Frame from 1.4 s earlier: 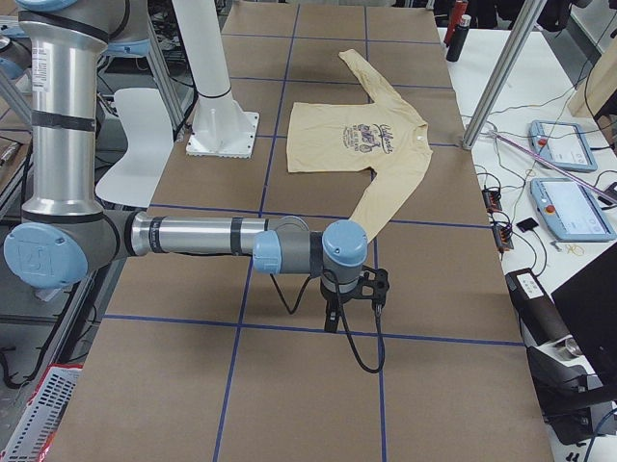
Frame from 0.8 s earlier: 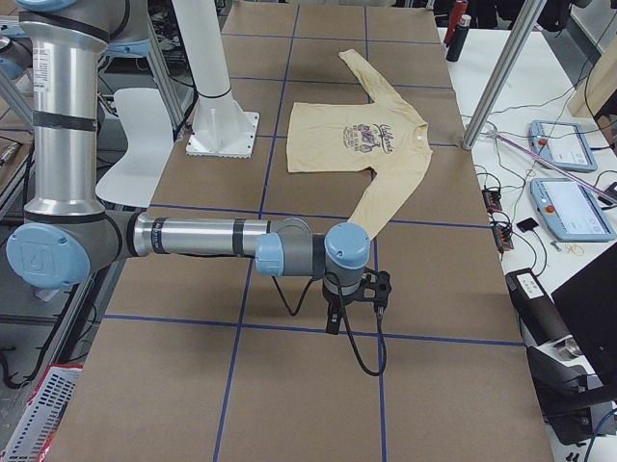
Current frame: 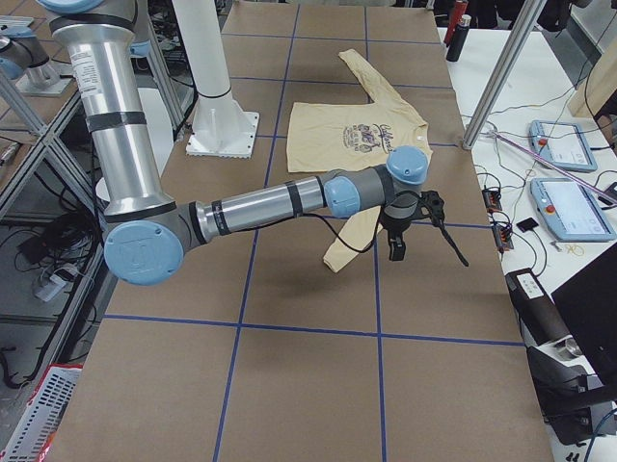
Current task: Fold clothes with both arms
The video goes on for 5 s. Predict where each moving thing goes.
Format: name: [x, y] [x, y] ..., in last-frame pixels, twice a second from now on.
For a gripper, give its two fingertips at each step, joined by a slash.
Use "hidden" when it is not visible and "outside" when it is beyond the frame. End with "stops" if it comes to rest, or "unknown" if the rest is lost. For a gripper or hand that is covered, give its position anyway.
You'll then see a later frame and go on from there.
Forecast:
robot's left gripper: outside outside/[374, 2] outside/[371, 7] outside/[371, 7] [377, 0]/[371, 7] stops
robot's right gripper: [386, 230]/[392, 258] [387, 225]/[394, 249] [358, 238]/[360, 264] [341, 251]/[342, 276] [336, 252]/[338, 276] [333, 252]/[335, 276] [332, 254]/[333, 275] [331, 257]/[332, 271] [332, 257]/[333, 260] [335, 234]/[335, 236] [362, 189]/[362, 190]

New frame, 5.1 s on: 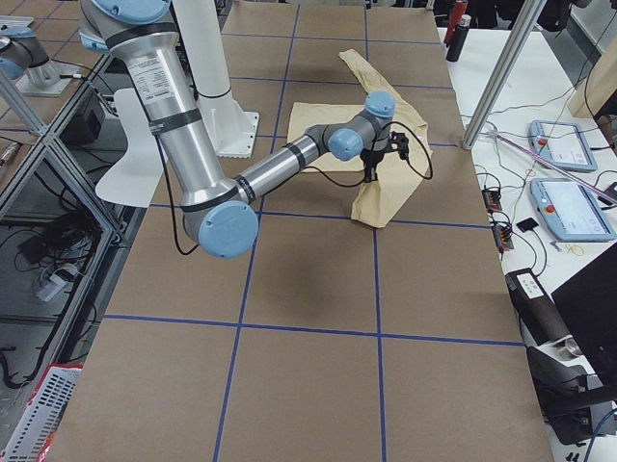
robot's left gripper: [374, 4]/[368, 9] [374, 4]/[368, 10] [373, 5]/[368, 11] [373, 6]/[367, 12] [373, 6]/[367, 12] [373, 6]/[368, 12] [374, 6]/[369, 12] [374, 6]/[369, 12] [375, 6]/[369, 12] [380, 4]/[376, 10] [375, 20]/[373, 27]
robot's right gripper: [367, 179]/[368, 180] [389, 133]/[390, 134] [408, 93]/[408, 94] [405, 71]/[405, 72] [397, 78]/[397, 79] [387, 93]/[388, 94] [387, 97]/[387, 98] [388, 91]/[389, 92] [388, 72]/[393, 85] [388, 67]/[393, 83] [388, 83]/[391, 99]

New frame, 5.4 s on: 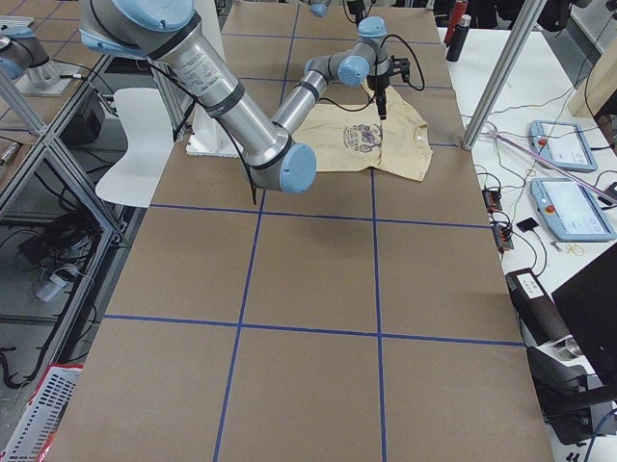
robot's left gripper: [364, 32]/[363, 39] [352, 43]/[353, 52] [348, 44]/[349, 53] [347, 46]/[348, 54] [347, 48]/[348, 55] [347, 49]/[348, 56] [347, 51]/[347, 56] [347, 51]/[347, 55] [347, 54]/[348, 54] [346, 53]/[346, 53] [362, 49]/[362, 49]
robot's right gripper: [382, 101]/[384, 118] [377, 132]/[381, 149] [376, 142]/[382, 160] [377, 142]/[382, 160] [377, 141]/[382, 159] [377, 140]/[382, 159] [376, 138]/[381, 157] [376, 138]/[381, 157] [378, 137]/[382, 156] [378, 139]/[382, 159] [378, 148]/[382, 168]

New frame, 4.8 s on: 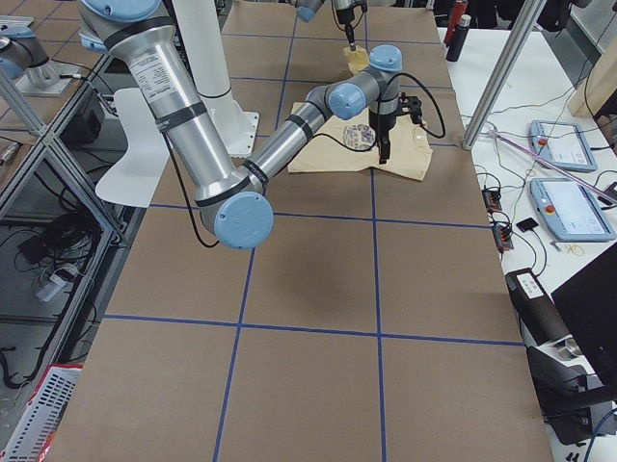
robot's left gripper: [352, 51]/[352, 51] [378, 42]/[378, 42] [395, 39]/[395, 39] [402, 67]/[402, 67] [399, 93]/[400, 93] [396, 113]/[396, 113] [394, 126]/[394, 126] [393, 131]/[394, 131] [391, 126]/[395, 127] [383, 117]/[387, 118] [364, 92]/[366, 93]
robot's right gripper: [378, 143]/[382, 163] [377, 166]/[380, 187] [374, 186]/[377, 208] [375, 189]/[378, 211] [375, 189]/[378, 211] [375, 189]/[378, 211] [376, 188]/[379, 211] [377, 188]/[379, 210] [376, 185]/[379, 207] [373, 168]/[373, 192] [354, 146]/[353, 169]

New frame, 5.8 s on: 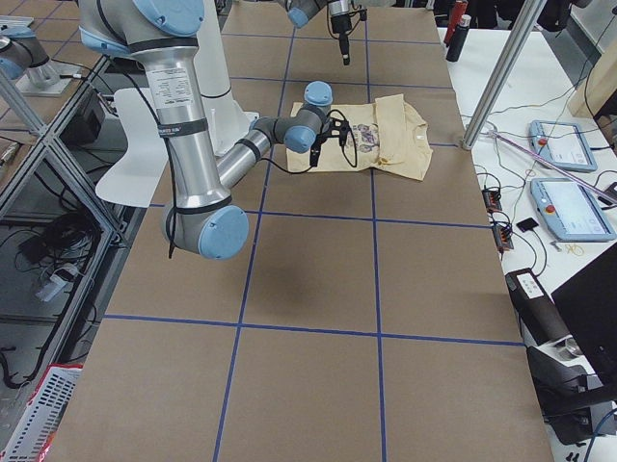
robot's right gripper: [318, 145]/[315, 165] [302, 151]/[300, 170] [296, 153]/[294, 171] [293, 157]/[292, 173] [292, 158]/[290, 173] [290, 160]/[289, 174] [290, 161]/[289, 174] [290, 163]/[289, 175] [290, 165]/[289, 174] [289, 168]/[289, 168] [290, 161]/[290, 161]

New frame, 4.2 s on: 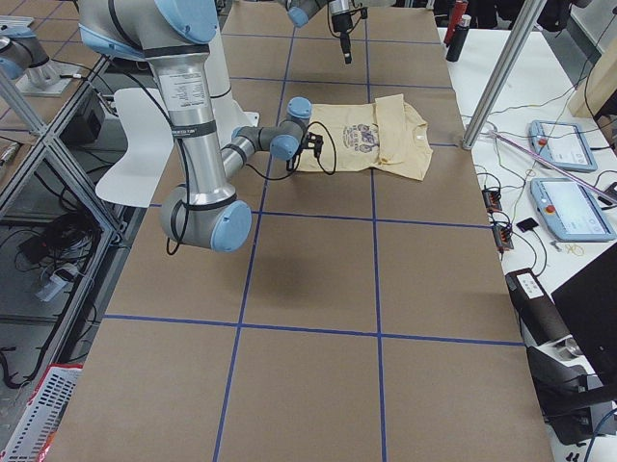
robot's left gripper: [349, 62]/[348, 64] [349, 61]/[348, 64] [339, 63]/[339, 66] [316, 86]/[317, 93] [307, 95]/[307, 104] [305, 98]/[305, 106] [301, 100]/[301, 108] [298, 101]/[298, 109] stops
robot's right gripper: [289, 167]/[289, 171] [289, 165]/[289, 165] [291, 159]/[291, 160] [294, 158]/[293, 158] [297, 156]/[297, 156] [298, 153]/[298, 154] stops

